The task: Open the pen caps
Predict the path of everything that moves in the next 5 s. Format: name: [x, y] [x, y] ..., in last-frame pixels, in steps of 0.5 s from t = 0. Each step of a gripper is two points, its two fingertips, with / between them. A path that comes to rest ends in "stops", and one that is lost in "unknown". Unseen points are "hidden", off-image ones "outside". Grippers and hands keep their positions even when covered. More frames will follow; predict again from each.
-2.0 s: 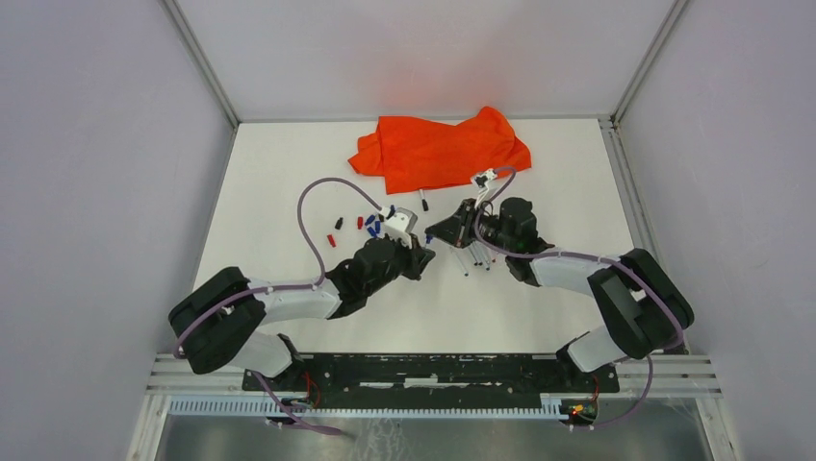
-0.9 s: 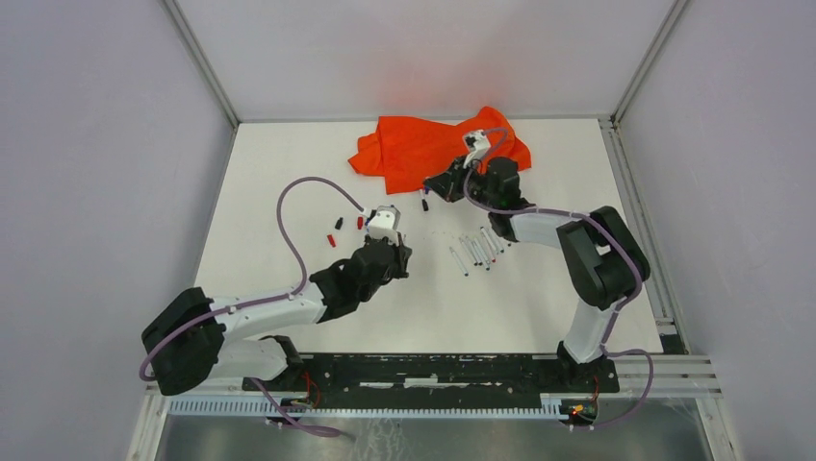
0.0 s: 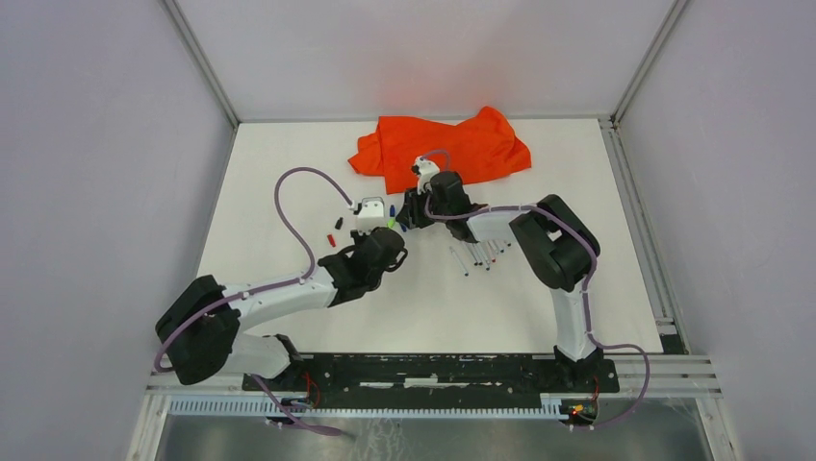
white pen with blue end: [394, 250] [406, 248] [426, 252] [444, 251] [460, 252] stops
white pen with black tip: hidden [422, 196] [422, 196] [422, 196] [422, 196] [422, 196] [422, 196] [423, 196] [427, 195] [434, 206] [431, 220]
black pen cap: hidden [425, 205] [425, 205] [425, 205] [425, 205] [425, 205] [425, 205] [427, 205] [432, 204] [441, 218] [440, 234]
robot's left gripper: [382, 242]/[382, 241] [398, 244]/[398, 244] [432, 250]/[432, 250] [447, 250]/[451, 248] [435, 250]/[442, 247] [390, 223]/[403, 217] [375, 227]/[389, 221] [376, 230]/[389, 225] [375, 232]/[389, 226] [375, 235]/[393, 227] [386, 241]/[404, 234]
robot's right gripper: [398, 218]/[406, 215] [425, 209]/[435, 206] [452, 210]/[464, 207] [459, 211]/[471, 209] [458, 211]/[470, 208] [428, 189]/[439, 184] [417, 189]/[427, 184] [420, 193]/[428, 189] [423, 193]/[426, 192] [434, 208]/[434, 208] [434, 224]/[434, 224]

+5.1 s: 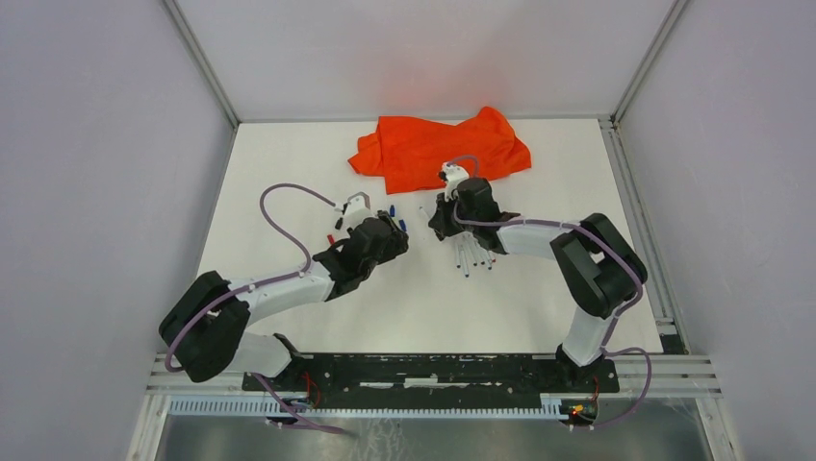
white pen with black tip: [431, 222] [424, 212] [419, 212] [417, 211] [414, 212] [412, 214] [411, 215] [418, 222] [422, 226] [422, 227] [427, 220]
black pen cap: [440, 236] [429, 226] [424, 227] [422, 227] [420, 227] [418, 229] [416, 232] [422, 240] [424, 246] stops
robot's left gripper: [388, 242]/[405, 234] [401, 242]/[416, 236] [413, 232]/[423, 228] [417, 229]/[426, 226] [418, 227]/[425, 225] [421, 228]/[424, 227] [422, 232]/[424, 231] [428, 239]/[430, 239] [428, 247]/[430, 247] stops
robot's right gripper: [432, 222]/[432, 222] [423, 212]/[423, 212] [418, 211]/[418, 211] [417, 211]/[417, 211] [413, 216]/[413, 216] [411, 217]/[411, 217] stops

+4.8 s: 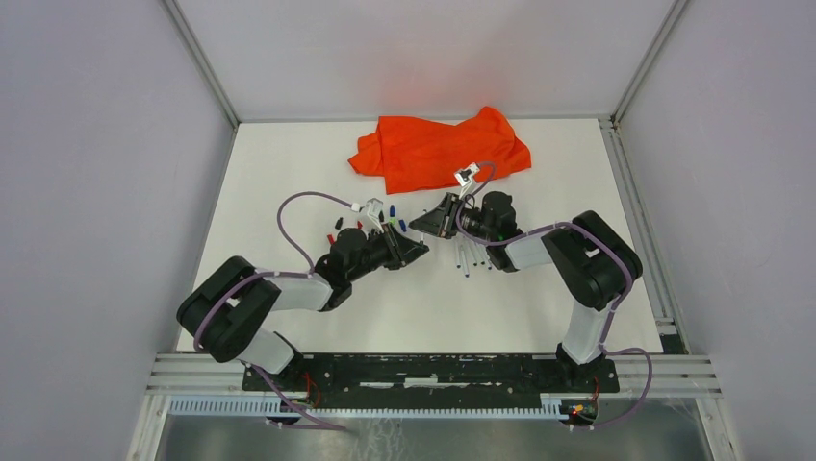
white pen with black tip: [423, 227] [433, 208] [443, 189] [446, 204] [447, 237] [450, 245] stops
black pen cap: [422, 248] [428, 253] [433, 257] [417, 253] [386, 243] [381, 242] [377, 241] [376, 241] hidden hidden [376, 241]
robot's left gripper: [424, 247]/[426, 247] [423, 247]/[426, 246] [435, 254]/[437, 254] [415, 238]/[417, 237] [380, 240]/[383, 239] [372, 238]/[385, 233] [368, 236]/[384, 229] [354, 239]/[372, 230] [349, 266]/[367, 260] [344, 277]/[361, 271] [348, 273]/[358, 270]
robot's right gripper: [411, 223]/[412, 223] [414, 224]/[414, 224] [432, 181]/[432, 181] [434, 190]/[434, 190] [432, 225]/[433, 225] [443, 246]/[444, 246] [443, 243]/[448, 241] [449, 235]/[455, 233] [439, 218]/[446, 215] stops

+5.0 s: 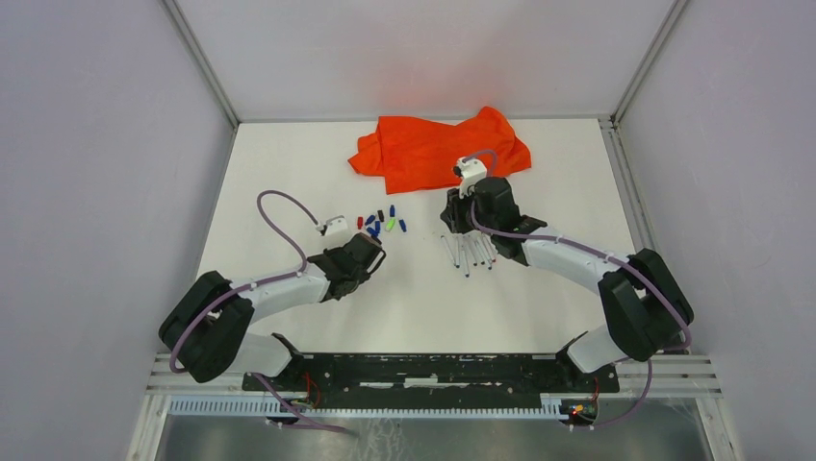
white pen with red end: hidden hidden hidden [381, 260] [386, 254] [393, 258] [395, 261] [396, 261] [402, 262] [409, 261] [408, 243]
blue pen cap: hidden hidden hidden [381, 241] [386, 236] [394, 241] [398, 244] [397, 245] [402, 244] [408, 243] [407, 227]
robot's left gripper: [348, 273]/[358, 270] [356, 271]/[357, 271] [369, 273]/[370, 273] [381, 262]/[381, 262] [386, 256]/[386, 256] [392, 262]/[392, 262] [395, 263]/[396, 263] [396, 263]/[396, 263] [401, 263]/[401, 263] [410, 265]/[410, 265] [402, 268]/[402, 268]
robot's right gripper: [442, 215]/[449, 212] [443, 218]/[450, 215] [427, 222]/[434, 218] [412, 234]/[418, 231] [402, 239]/[408, 236] [394, 236]/[401, 233] [393, 238]/[399, 236] [392, 240]/[394, 240] [394, 237]/[394, 237] [402, 238]/[402, 238] [405, 220]/[405, 220]

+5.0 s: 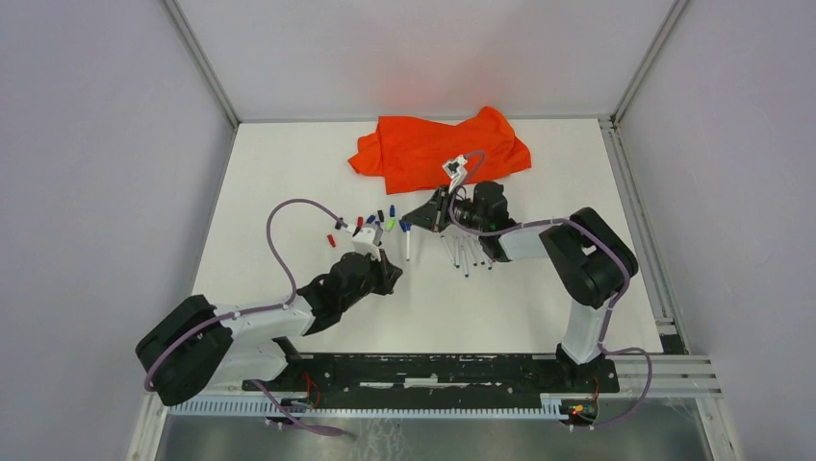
white pen with red end: [408, 242] [407, 245] [403, 256] [400, 260] [394, 266] [381, 267] hidden hidden hidden [436, 251] [444, 250]
blue pen cap: [407, 225] [405, 229] [401, 240] [400, 243] [407, 223] [401, 211] [405, 213] [412, 218] [416, 220] hidden hidden
robot's left gripper: [401, 269]/[401, 269] [389, 261]/[405, 263] [396, 262]/[414, 264] [409, 263]/[409, 263] [406, 266]/[406, 266] [383, 265]/[383, 265] [377, 254]/[377, 254] [384, 249]/[384, 249] [417, 249]/[417, 249] [436, 247]/[439, 247] [440, 248]/[449, 248]
robot's right gripper: [405, 218]/[405, 218] [403, 225]/[403, 225] [396, 236]/[396, 236] [396, 236]/[396, 236] [400, 224]/[400, 224] [397, 199]/[397, 199] [395, 218]/[398, 217] [395, 218]/[403, 214] [434, 200]/[445, 196] [478, 221]/[490, 218] [500, 222]/[513, 221]

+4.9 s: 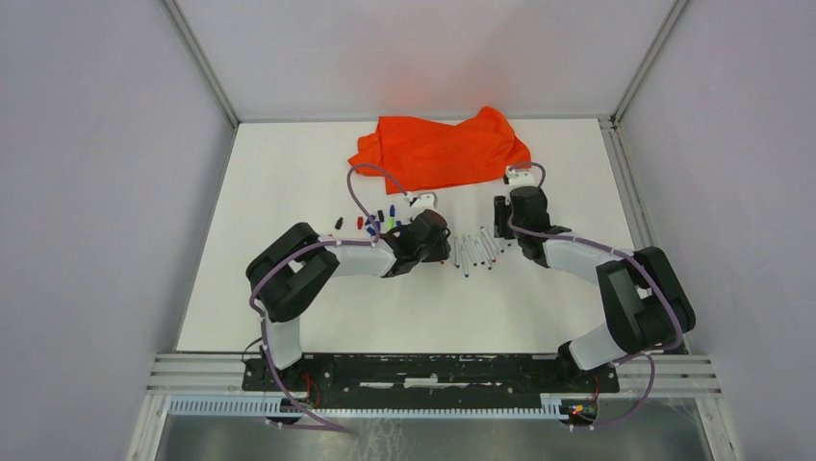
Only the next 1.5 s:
robot's right gripper: [497, 222]/[510, 221] [504, 224]/[517, 224] [503, 229]/[515, 228] [500, 211]/[533, 209]

